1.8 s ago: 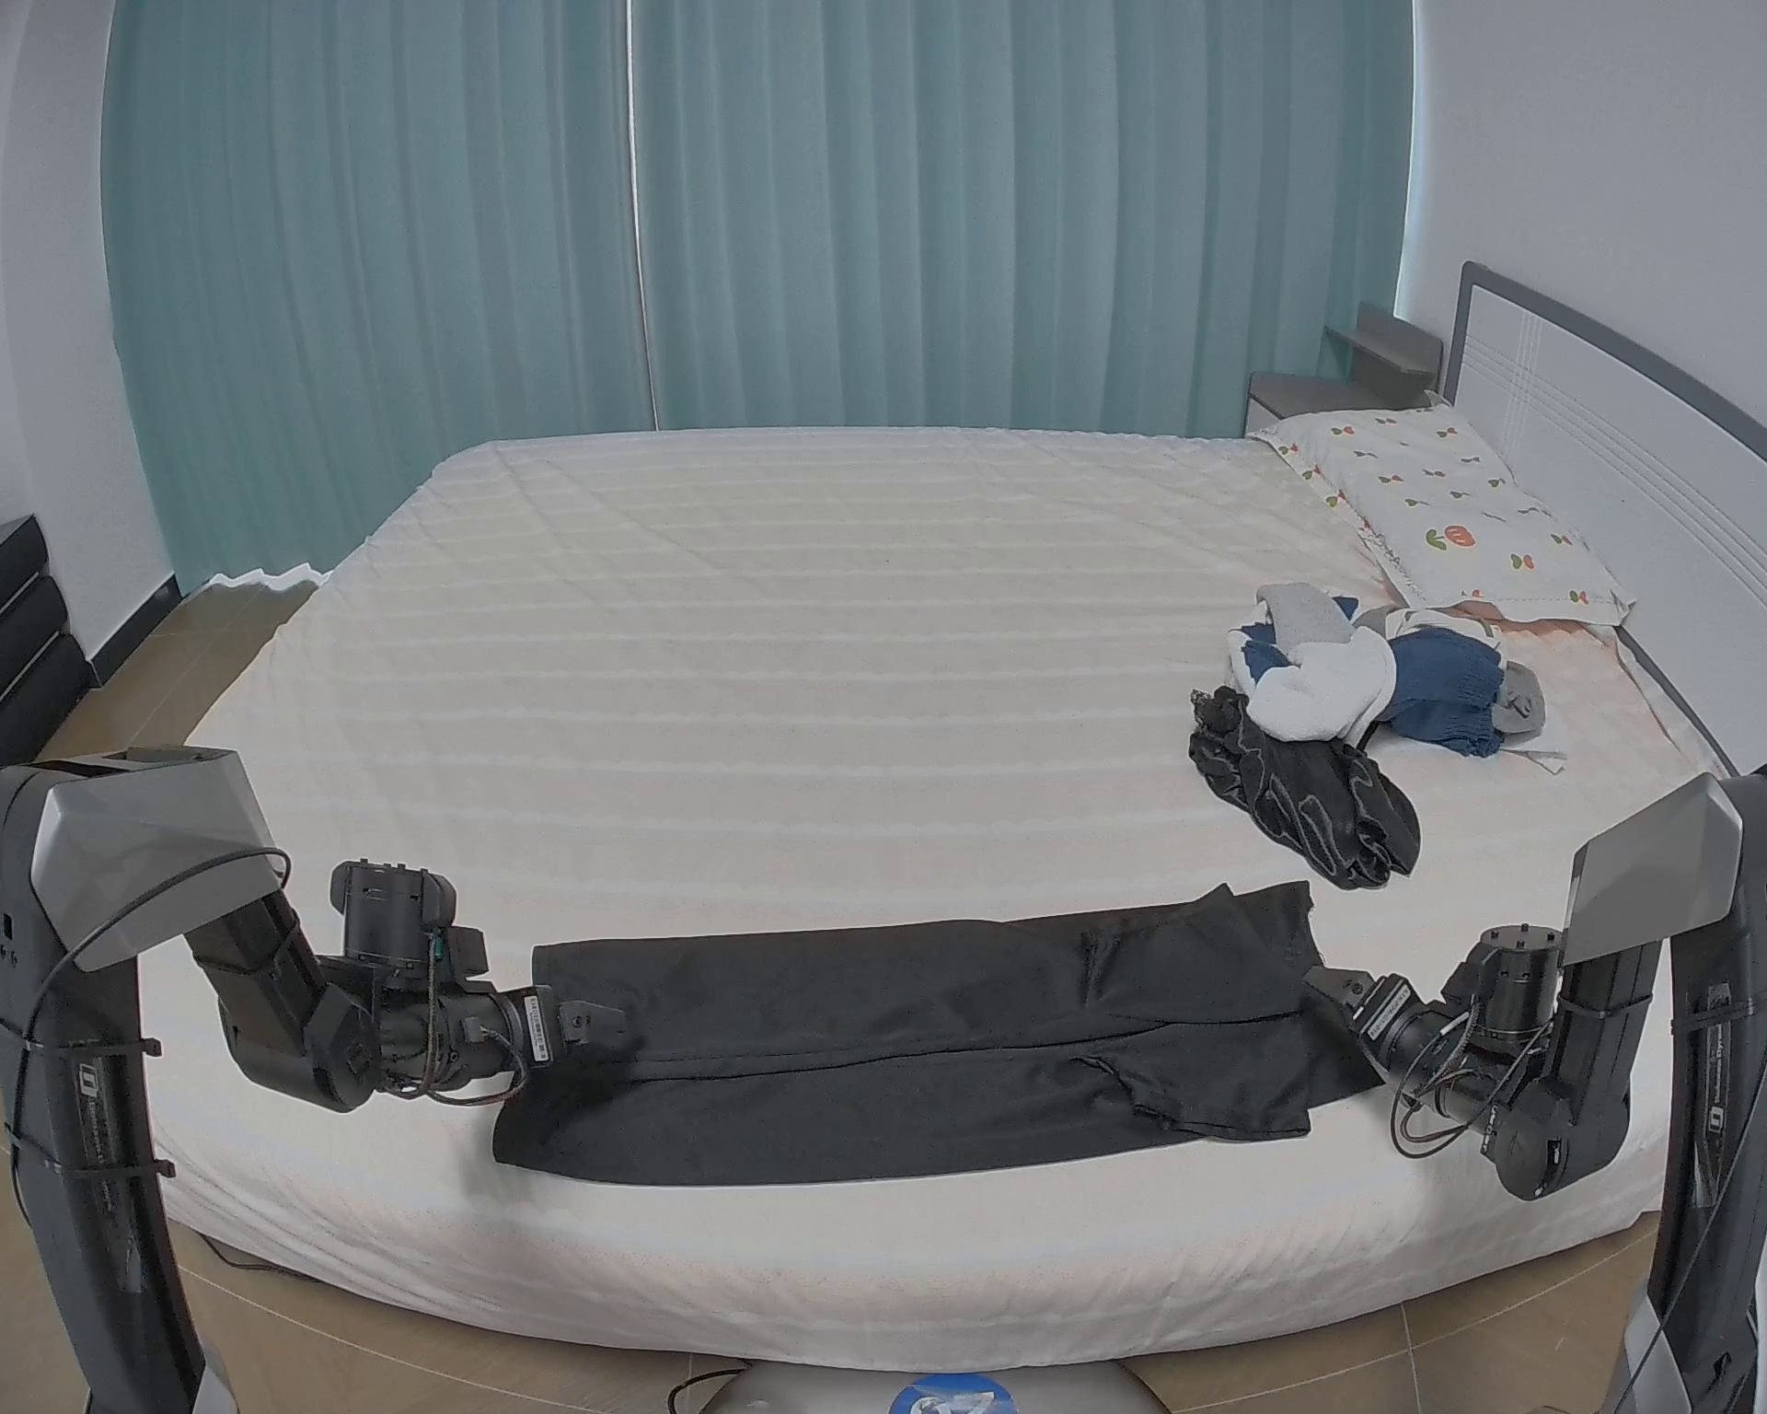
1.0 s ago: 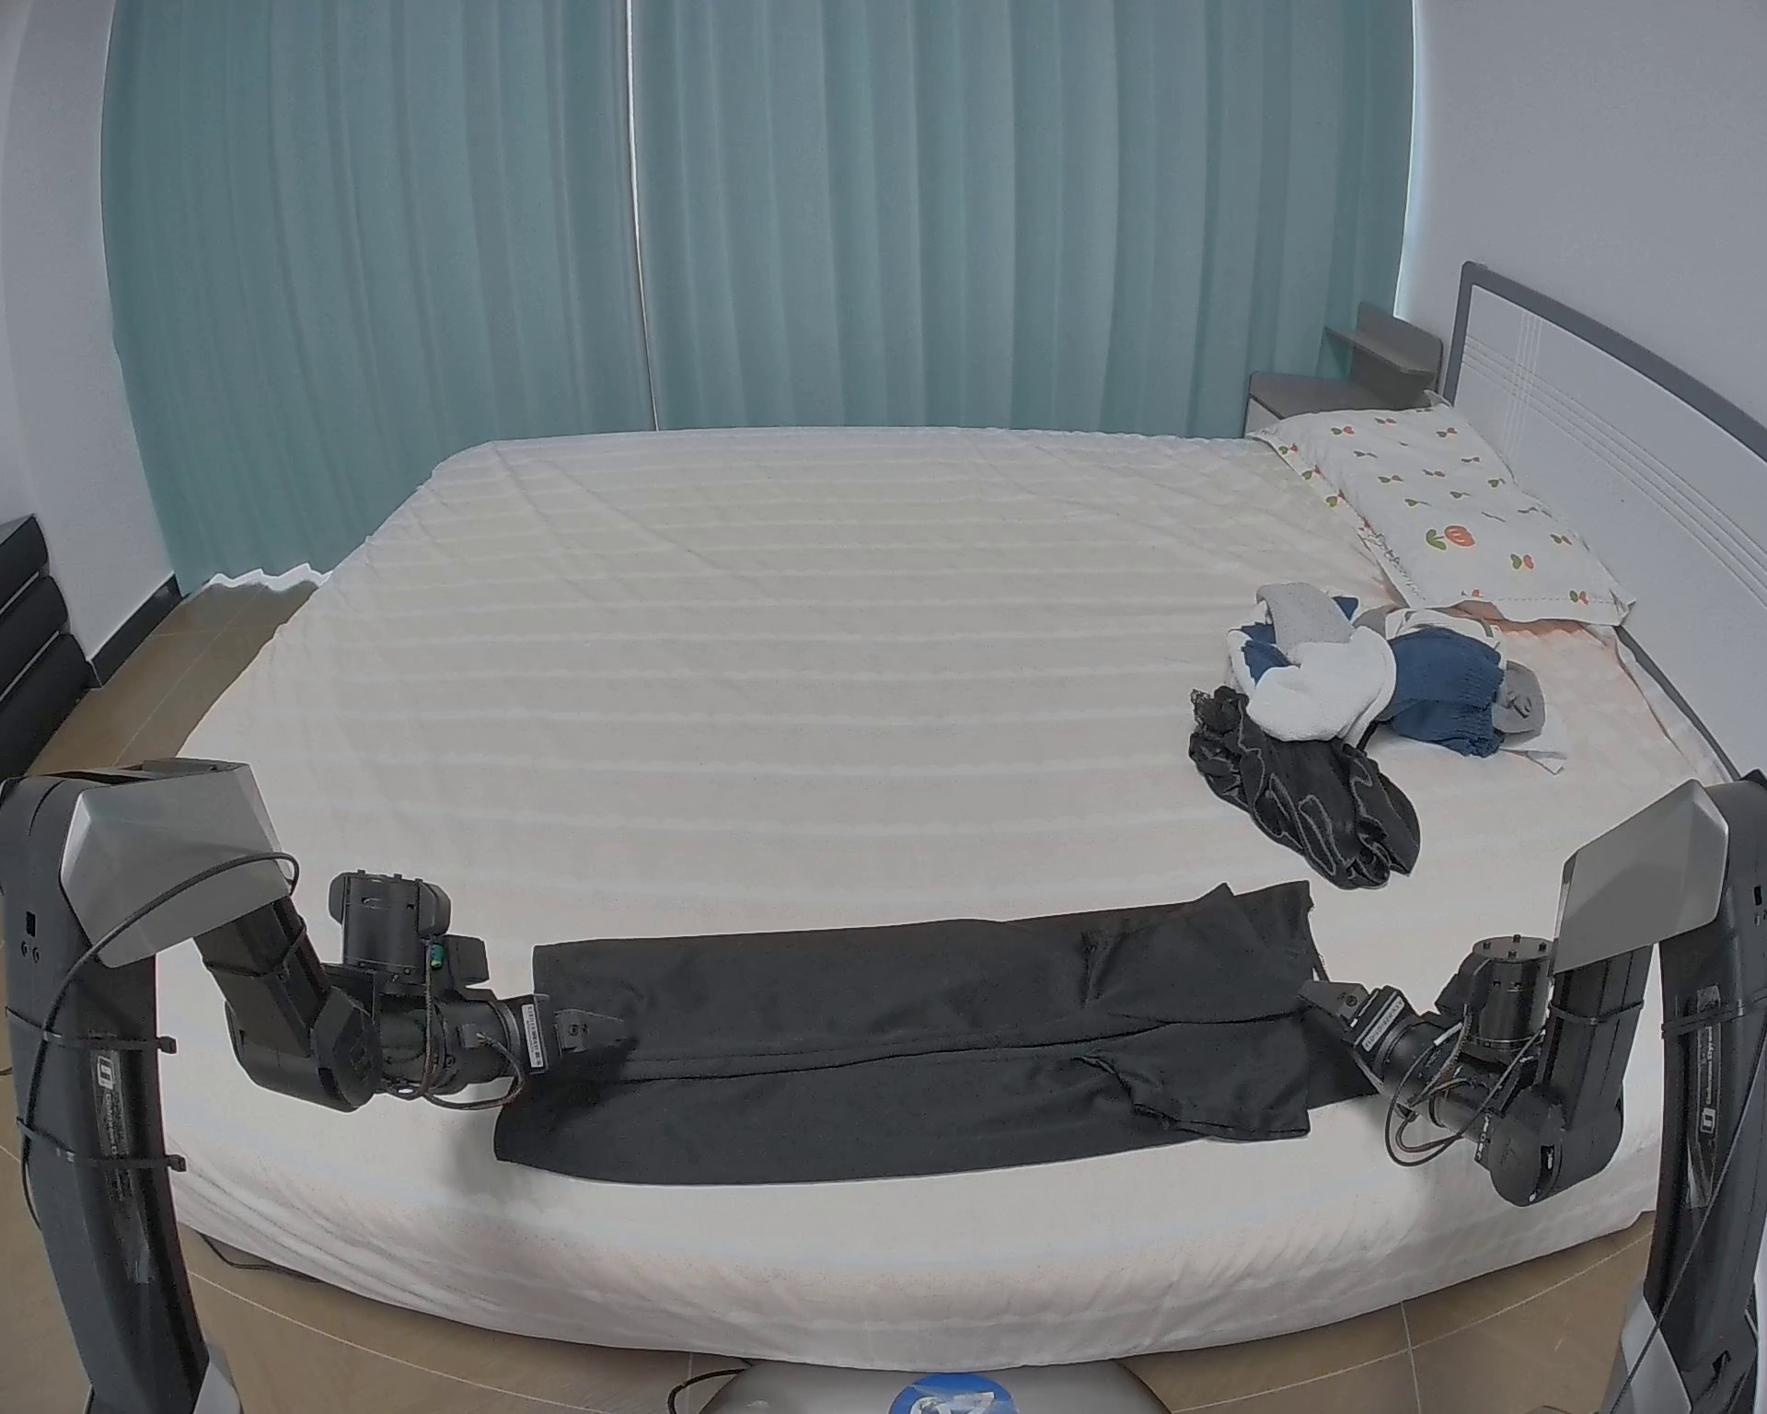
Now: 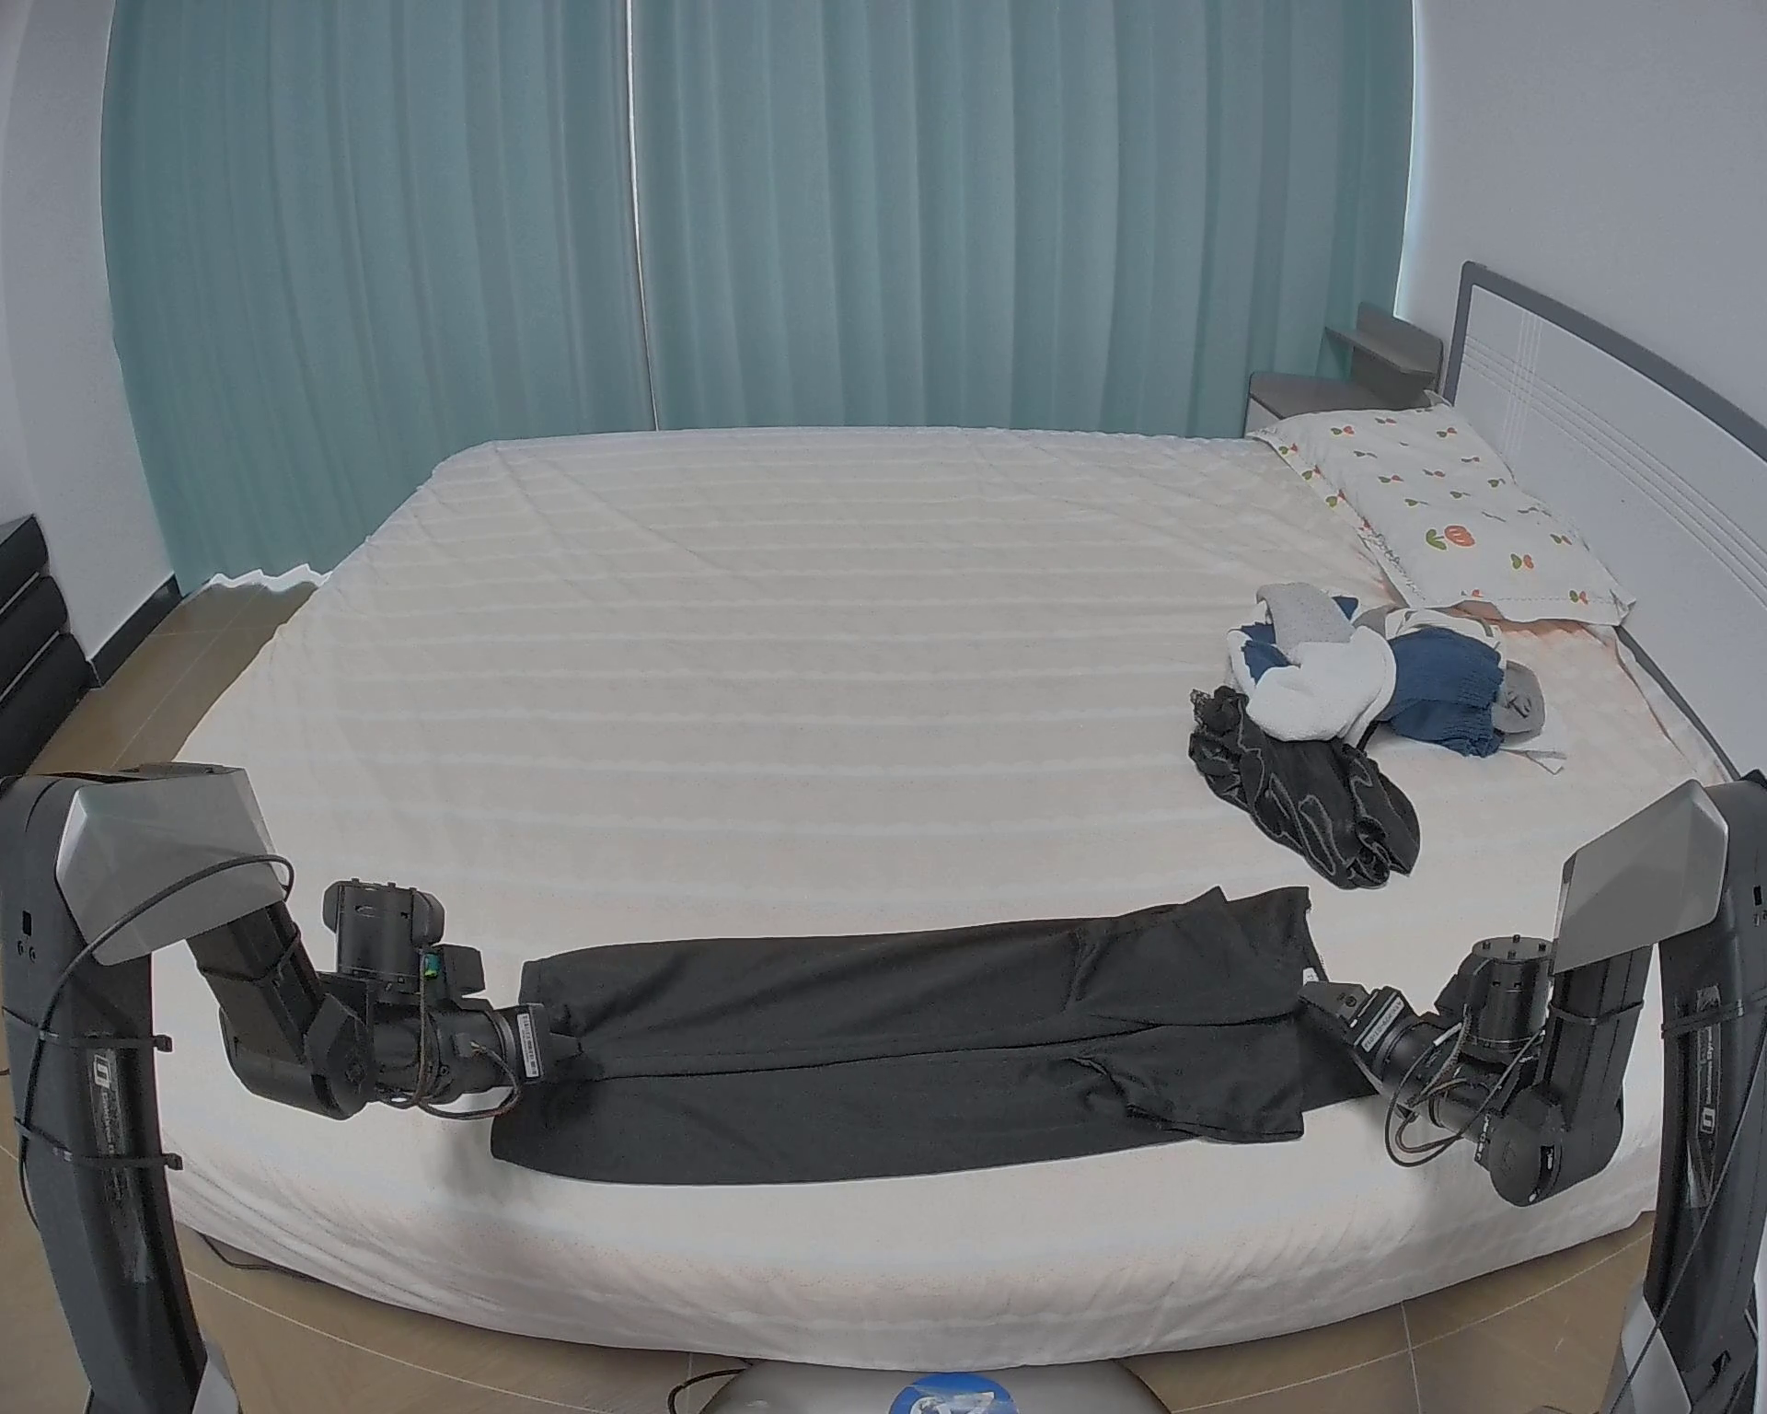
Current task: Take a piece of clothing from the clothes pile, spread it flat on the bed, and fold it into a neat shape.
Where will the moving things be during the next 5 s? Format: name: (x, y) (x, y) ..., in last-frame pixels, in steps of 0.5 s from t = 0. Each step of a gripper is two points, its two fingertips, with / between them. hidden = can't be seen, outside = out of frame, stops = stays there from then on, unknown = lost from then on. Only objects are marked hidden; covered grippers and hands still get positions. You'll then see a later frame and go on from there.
black trousers: (939, 1041) (925, 1041) (933, 1005) (921, 1001) (898, 997) (835, 996) (772, 995) (730, 997) (719, 1003) (722, 1005) (728, 980)
robot's left gripper: (564, 1045)/(573, 1044) (540, 1027)/(548, 1025) (548, 998)/(556, 995) (583, 952)/(592, 948) (612, 929)/(621, 924) (695, 915)/(706, 911) (781, 902)/(793, 898) (837, 900)/(848, 895) (808, 909)/(914, 834) (783, 855)/(872, 760) (673, 940)/(752, 842)
robot's right gripper: (1310, 985)/(1362, 1053) (1313, 982)/(1365, 1051) (1337, 946)/(1382, 1022) (1353, 916)/(1394, 996) (1350, 925)/(1391, 1004) (1343, 934)/(1385, 1013) (1338, 942)/(1382, 1020) (1326, 952)/(1371, 1029) stops

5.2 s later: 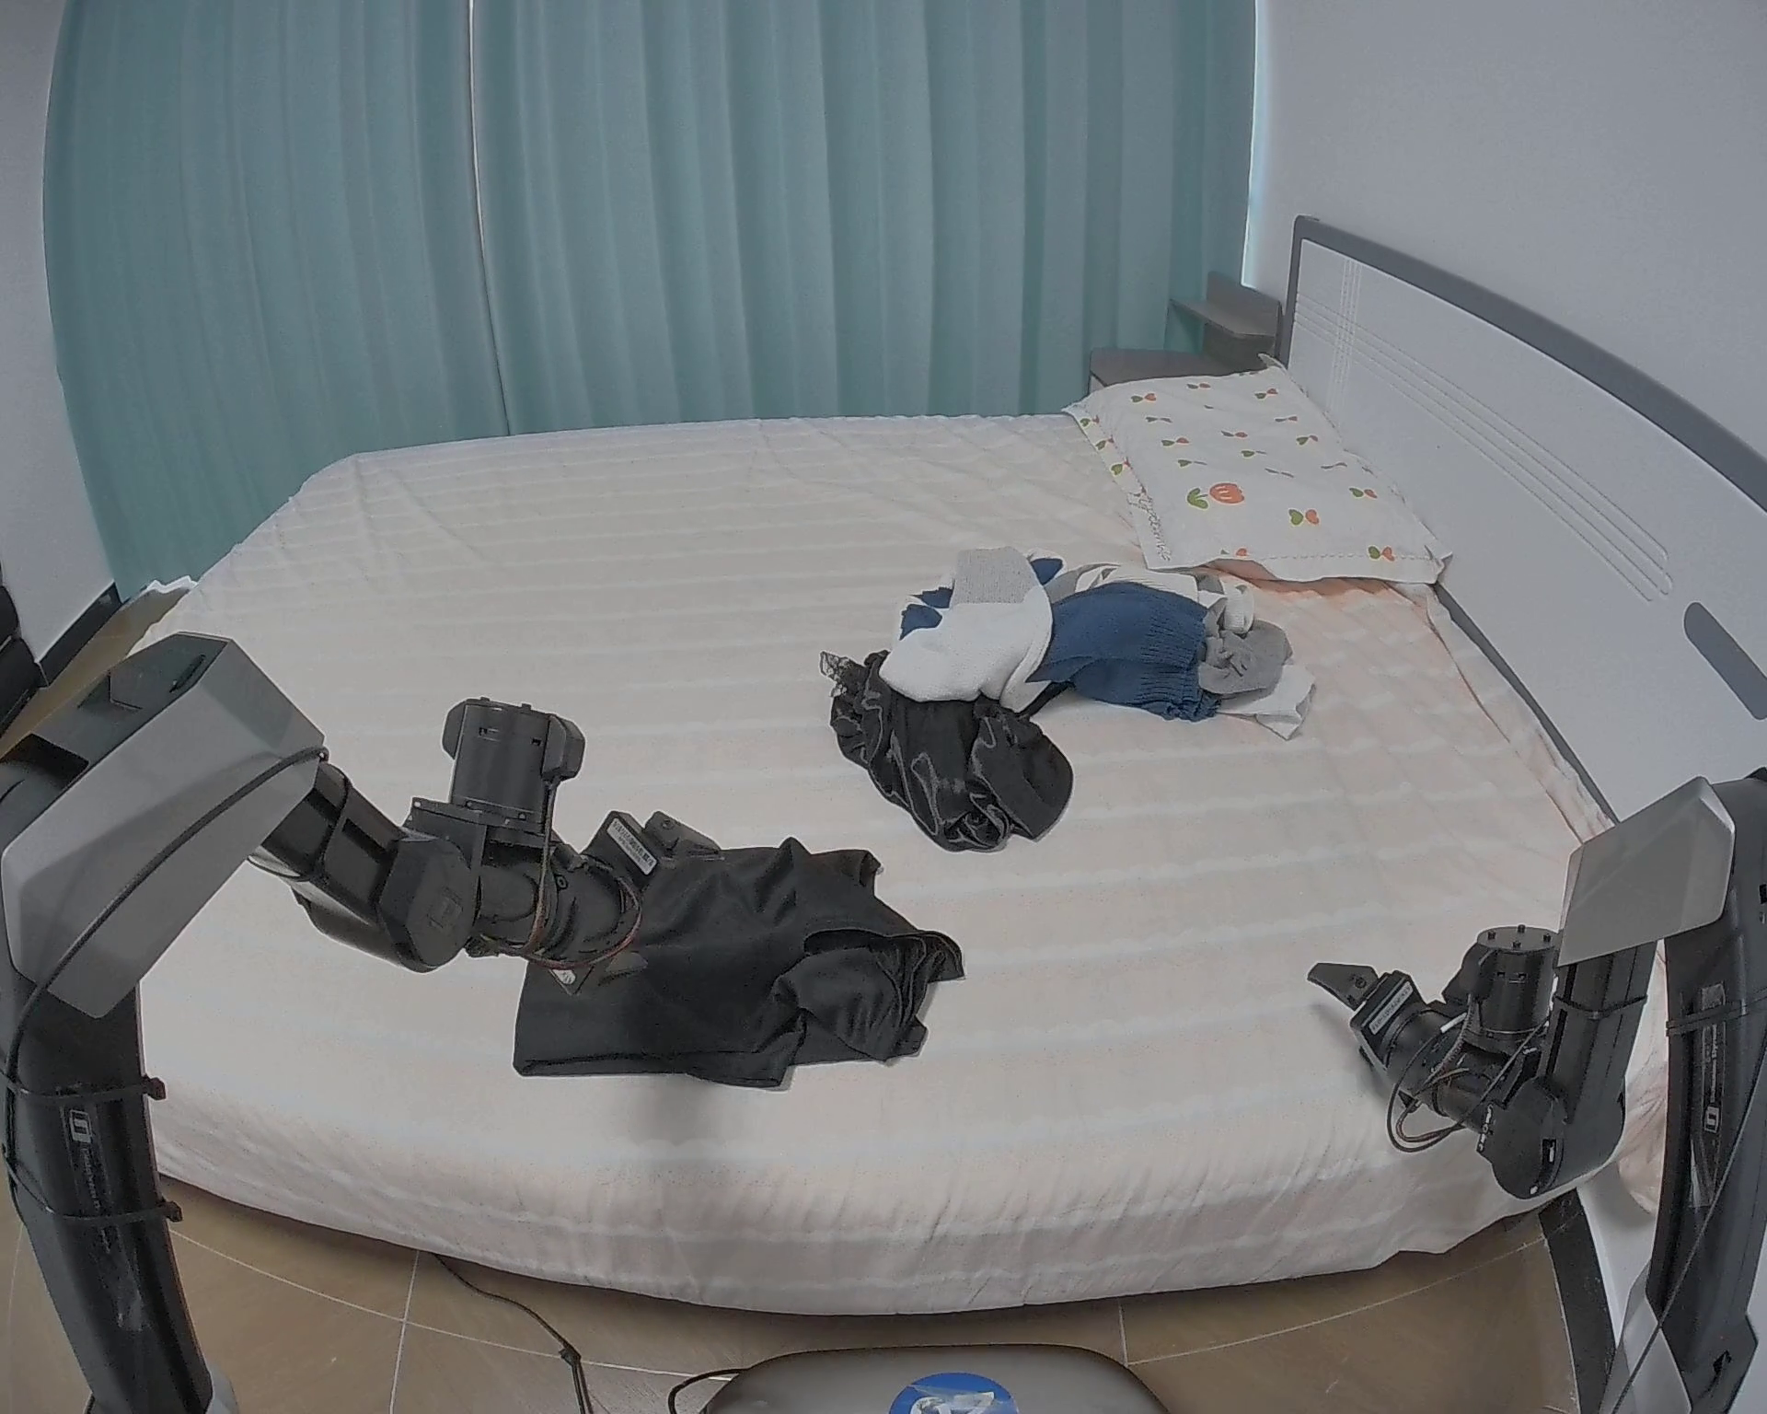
black trousers: (729, 964) (734, 950) (834, 956) (958, 958) (970, 985) (982, 1012) (994, 1038) stops
robot's left gripper: (642, 956)/(714, 852) (617, 954)/(674, 842) (595, 973)/(647, 860) (576, 973)/(625, 860) stops
robot's right gripper: (1320, 966)/(1366, 1041) (1273, 935)/(1328, 1006) (1181, 923)/(1249, 987) (1132, 907)/(1206, 965) (1088, 900)/(1167, 956) (1040, 939)/(1126, 990) (1117, 934)/(1123, 938) (1149, 900)/(1153, 903) (1165, 859)/(1234, 917) (1198, 835)/(1273, 895) (1105, 875)/(1186, 929)

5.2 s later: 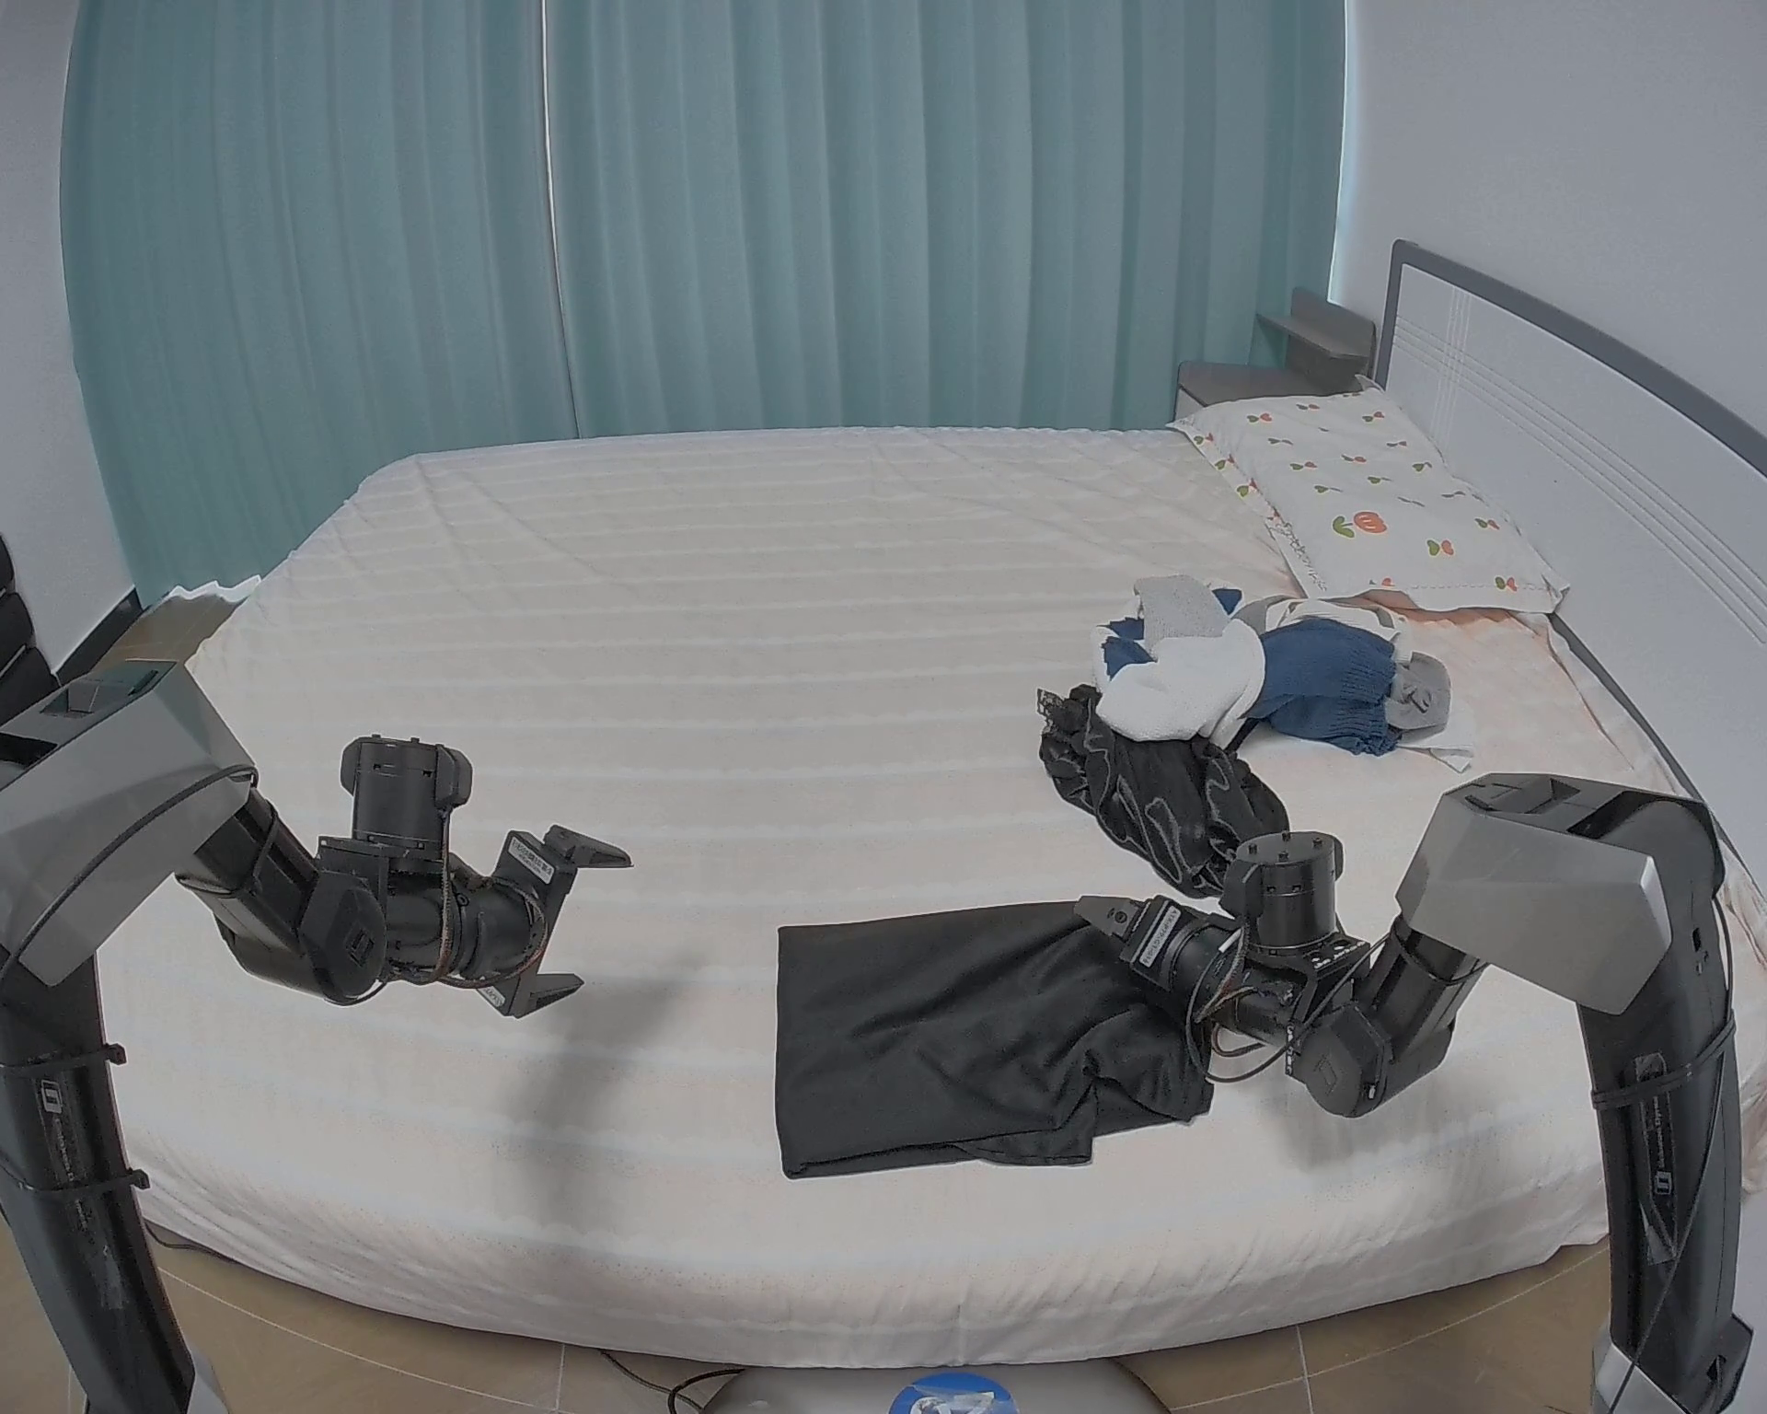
black trousers: (997, 1036) (997, 1036) (997, 1036) (999, 1033) (999, 1033) (999, 1033) (999, 1033) (1005, 1033) (1011, 1033) (1014, 1056) (1016, 1072)
robot's right gripper: (1092, 894)/(1172, 948) (1149, 834)/(1224, 895) (1062, 876)/(1147, 931) (1121, 889)/(1201, 945) (1173, 932)/(1257, 983) (1168, 1019)/(1249, 1060) (1215, 1053)/(1219, 1055) (1259, 1049)/(1263, 1051) (1239, 1028)/(1306, 1052) (1208, 919)/(1281, 965) (1177, 908)/(1221, 941)

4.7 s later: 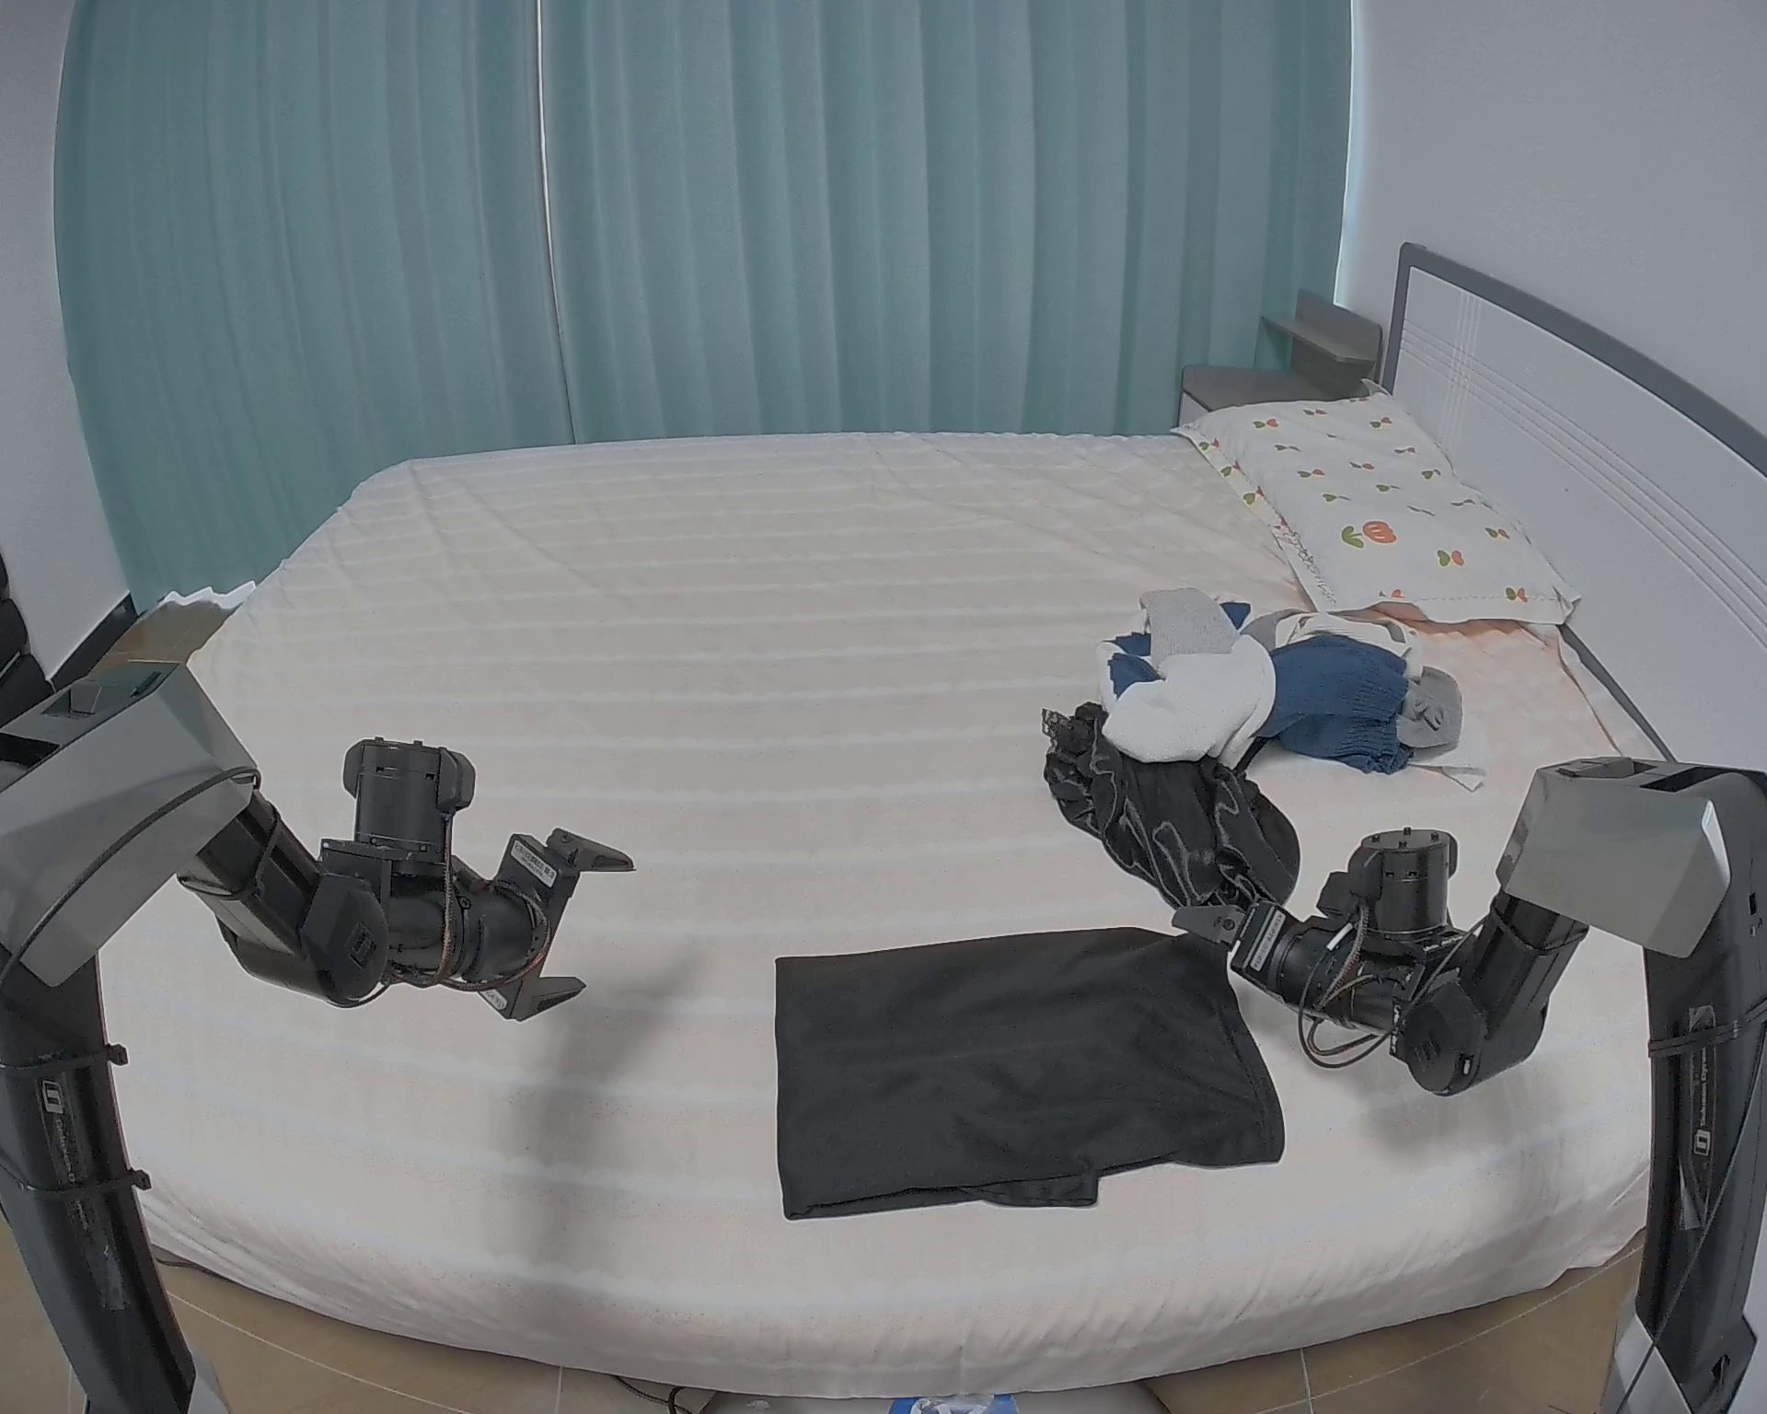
robot's right gripper: (1182, 909)/(1254, 959) (1204, 923)/(1208, 926) (1217, 922)/(1221, 925) (1203, 902)/(1265, 959) (1215, 1019)/(1288, 1055) (1243, 1113)/(1258, 1116) (1270, 1122)/(1274, 1123) (1272, 1126)/(1286, 1128) (1229, 1009)/(1297, 1038) (1198, 907)/(1250, 952) (1227, 902)/(1230, 906)

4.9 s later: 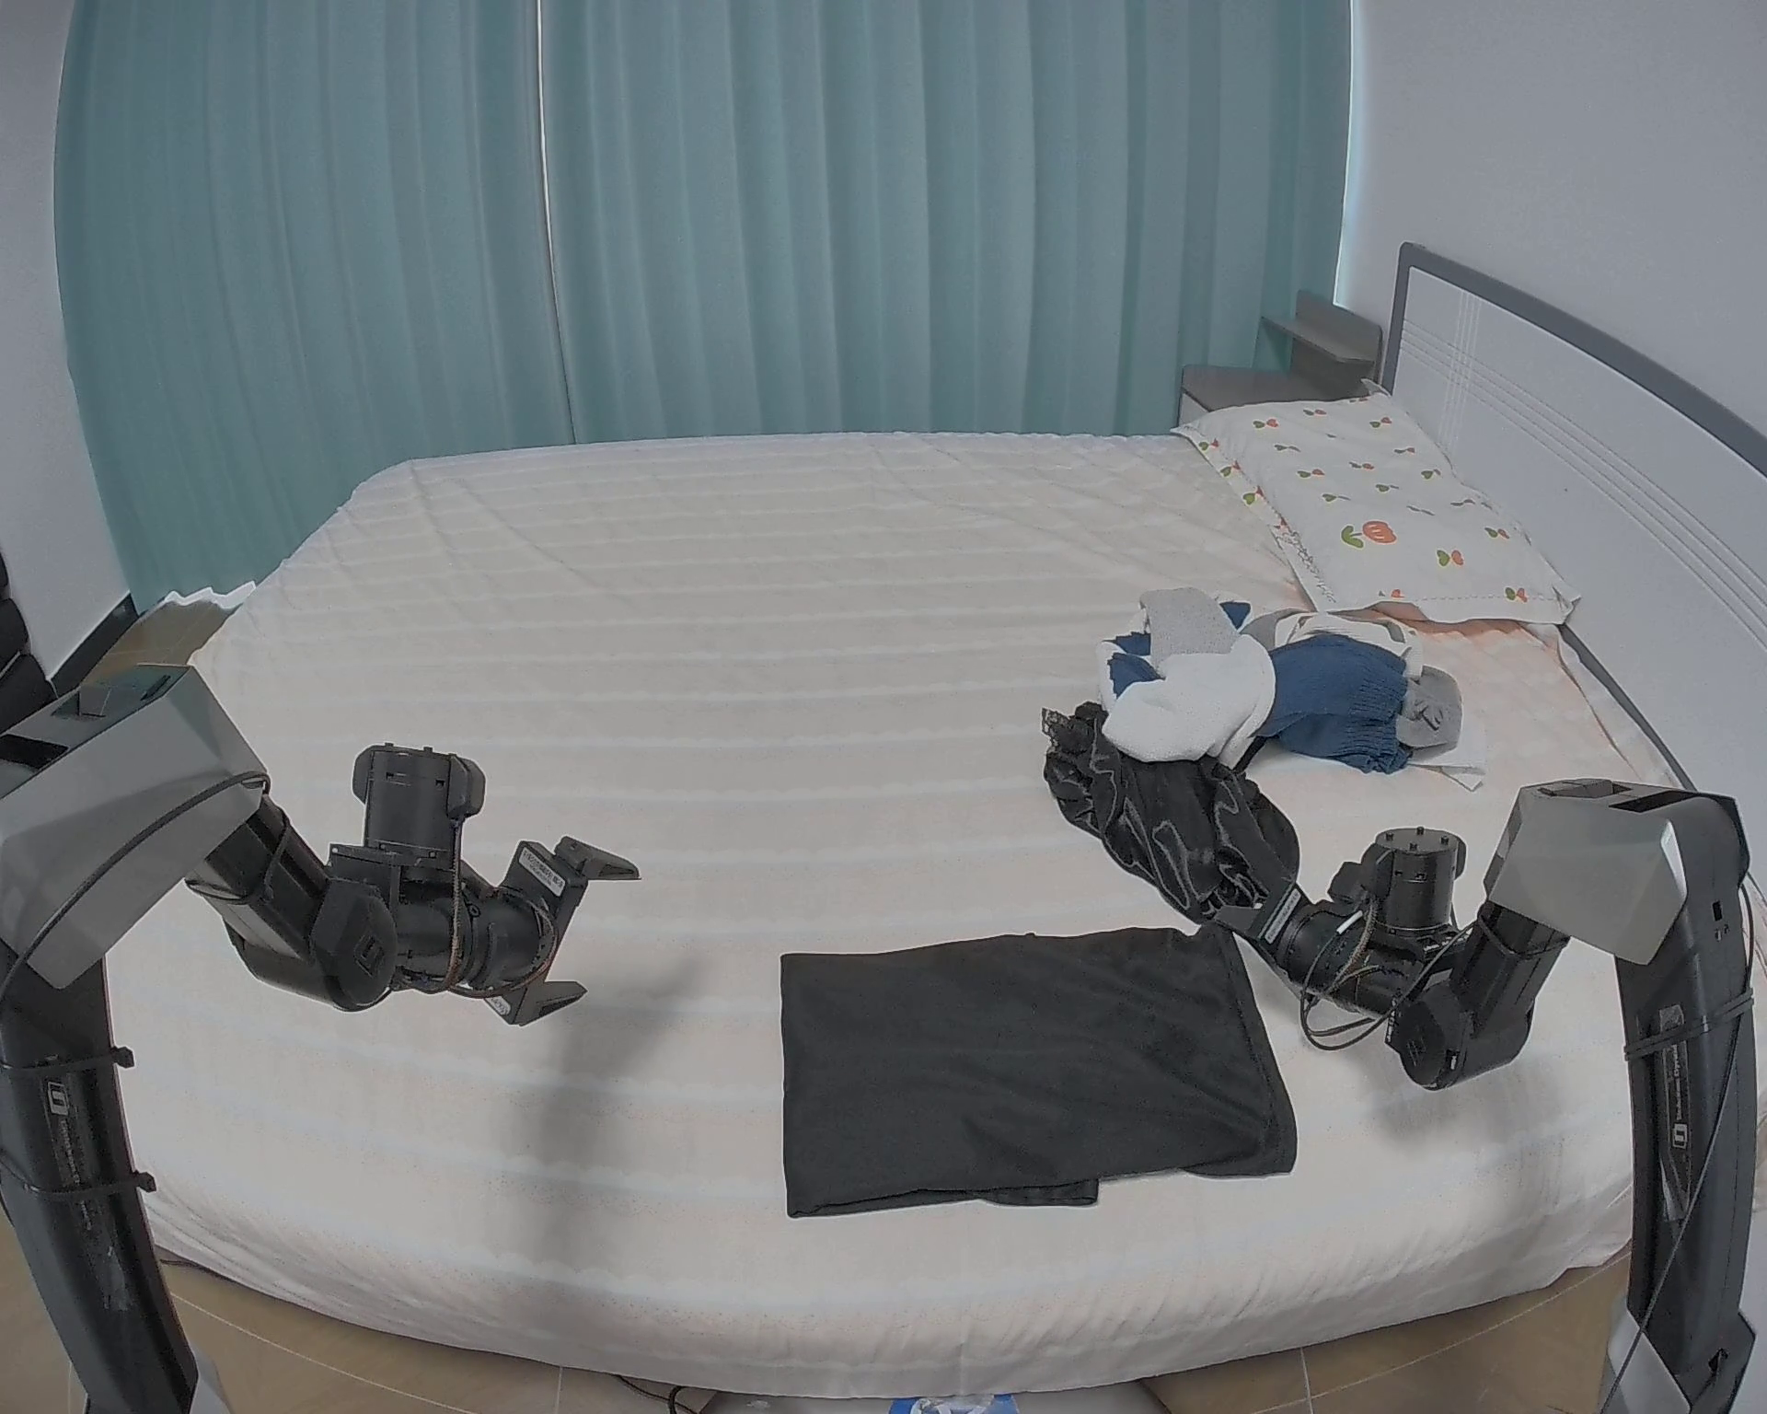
black trousers: (1027, 1072) (1027, 1070) (1027, 1069) (1027, 1069) (1027, 1069) (1025, 1045) (1017, 1012) (997, 1005) (895, 1010) (814, 1016) (812, 1025)
robot's left gripper: (585, 985)/(636, 873) (585, 985)/(636, 873) (585, 985)/(636, 873) (585, 985)/(636, 873) (585, 984)/(636, 872) (585, 983)/(636, 871) (585, 984)/(636, 872) (593, 977)/(644, 864) (617, 979)/(671, 867) (637, 993)/(711, 899) (575, 993)/(657, 920)
robot's right gripper: (1224, 907)/(1227, 910) (1235, 900)/(1237, 904) (1240, 906)/(1243, 910) (1227, 869)/(1278, 931) (1269, 863)/(1304, 946) (1276, 880)/(1308, 961) (1275, 884)/(1308, 965) stops

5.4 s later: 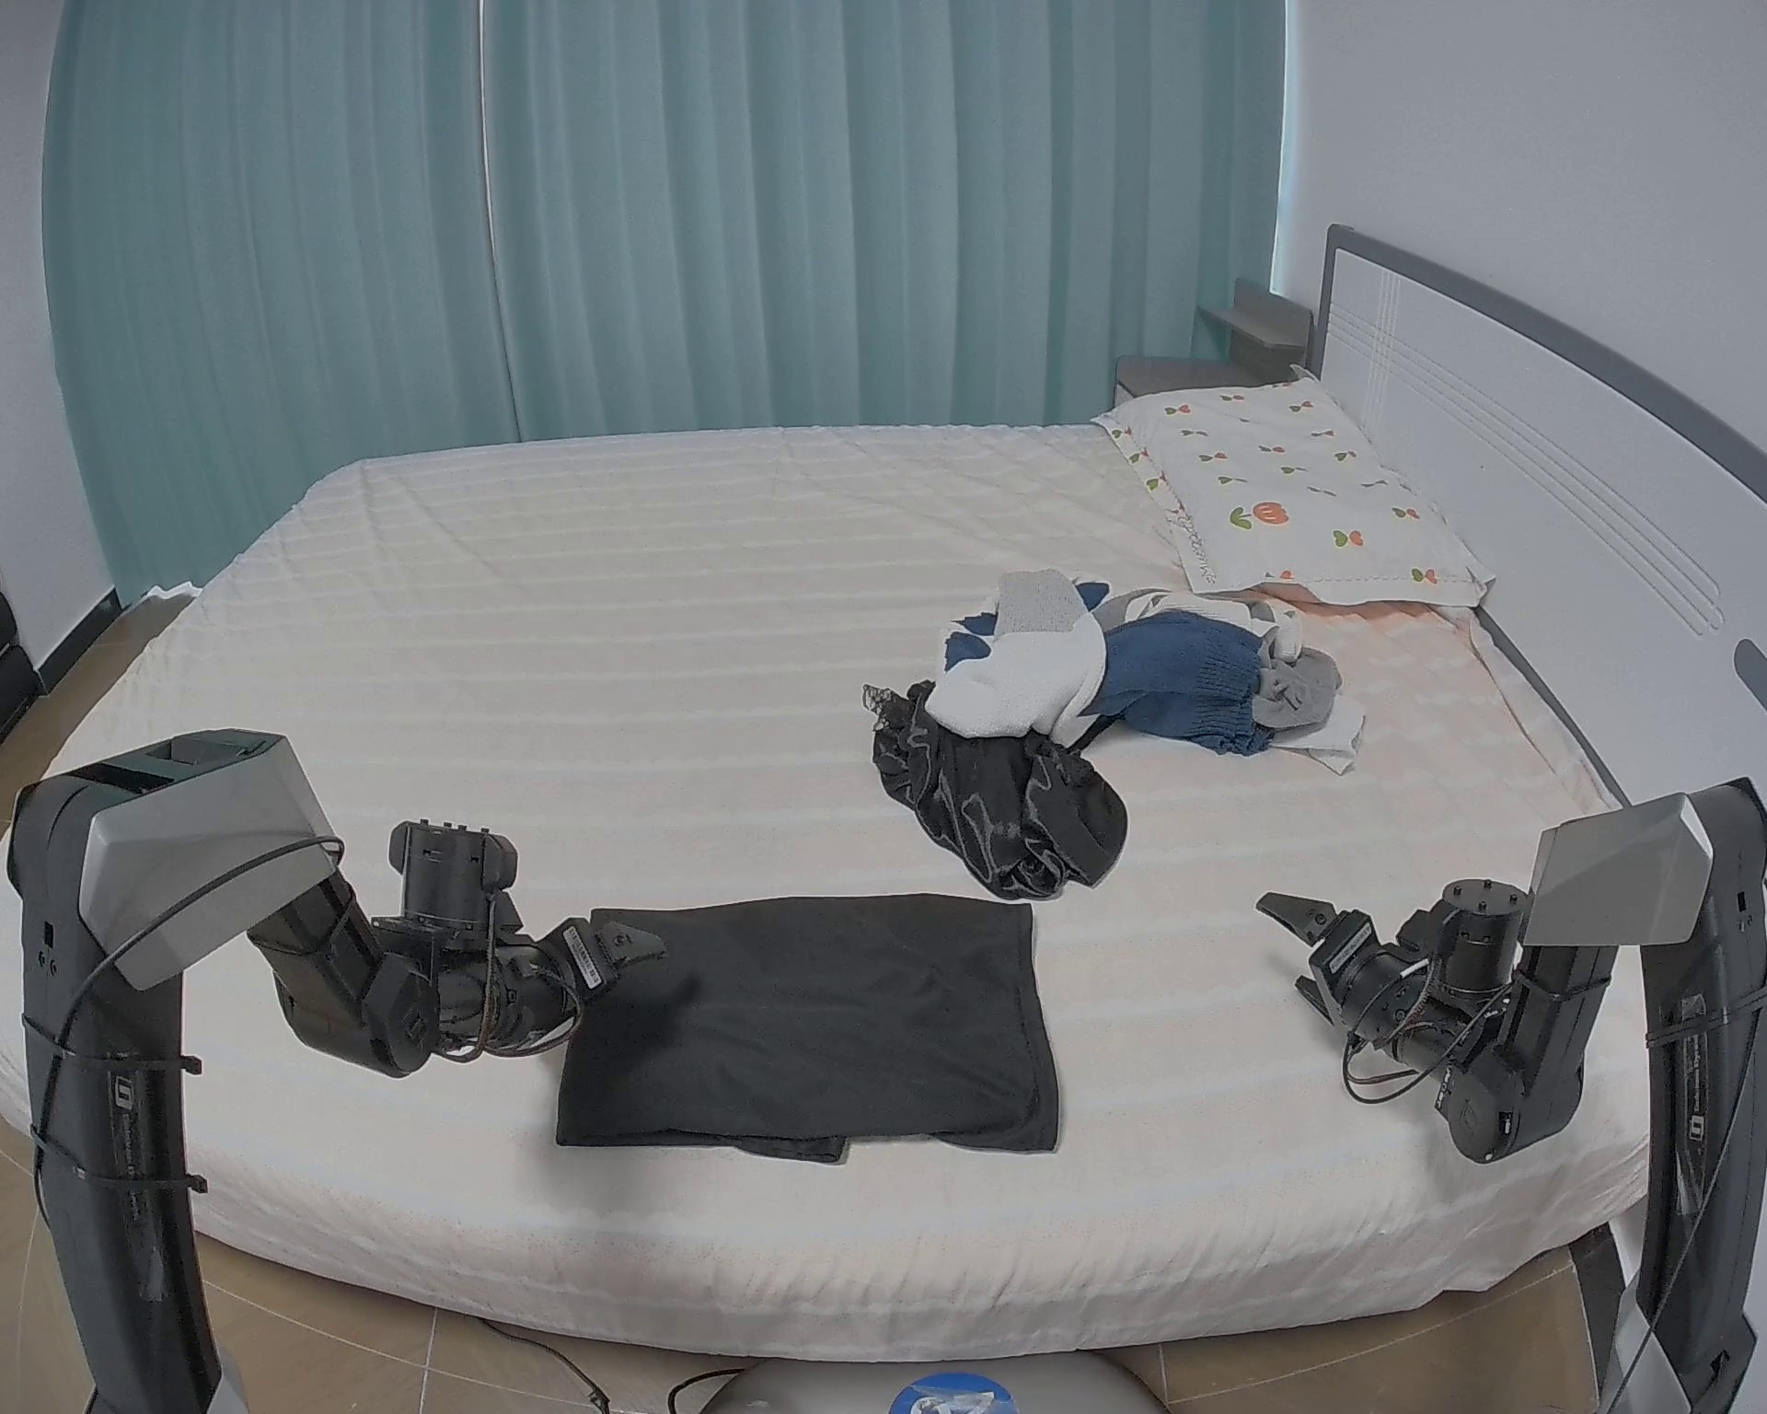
robot's left gripper: (577, 1006)/(661, 947) (575, 1012)/(660, 954) (611, 987)/(626, 976) (604, 976)/(610, 971) (600, 978)/(606, 972) (598, 982)/(604, 977) (594, 984)/(601, 979) (594, 987)/(600, 981) (565, 1007)/(633, 950) (587, 958)/(666, 892) (626, 935)/(645, 920)

